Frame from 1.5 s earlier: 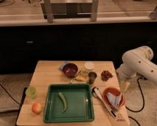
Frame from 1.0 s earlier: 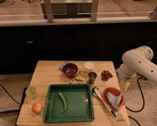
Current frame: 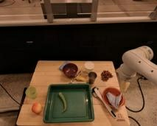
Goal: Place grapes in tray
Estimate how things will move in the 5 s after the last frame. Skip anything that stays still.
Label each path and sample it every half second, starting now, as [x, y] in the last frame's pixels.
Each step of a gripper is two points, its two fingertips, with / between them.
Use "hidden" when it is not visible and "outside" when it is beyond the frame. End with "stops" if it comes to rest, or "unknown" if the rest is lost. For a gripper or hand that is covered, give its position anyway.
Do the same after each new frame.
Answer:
robot's right gripper: [123, 91]/[118, 74] [118, 88]/[113, 71] [115, 87]/[110, 70] [113, 85]/[108, 69] [112, 84]/[107, 69] [112, 83]/[107, 68] [112, 83]/[107, 68] [112, 83]/[107, 68] [113, 83]/[108, 69] [113, 83]/[109, 70] [113, 84]/[109, 70]

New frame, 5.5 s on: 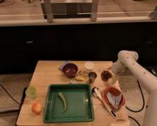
robot's right gripper: [112, 84]/[108, 71] [112, 85]/[108, 72] [112, 85]/[108, 72] [112, 85]/[109, 73] [113, 85]/[109, 73] [113, 86]/[110, 73] [113, 86]/[110, 74] stops

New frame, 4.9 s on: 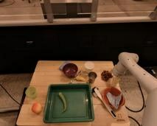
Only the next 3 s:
robot's right gripper: [113, 87]/[110, 74] [113, 87]/[110, 74] [113, 87]/[110, 74] [113, 86]/[110, 73] [111, 85]/[108, 72] [109, 84]/[106, 72] [107, 83]/[105, 76]

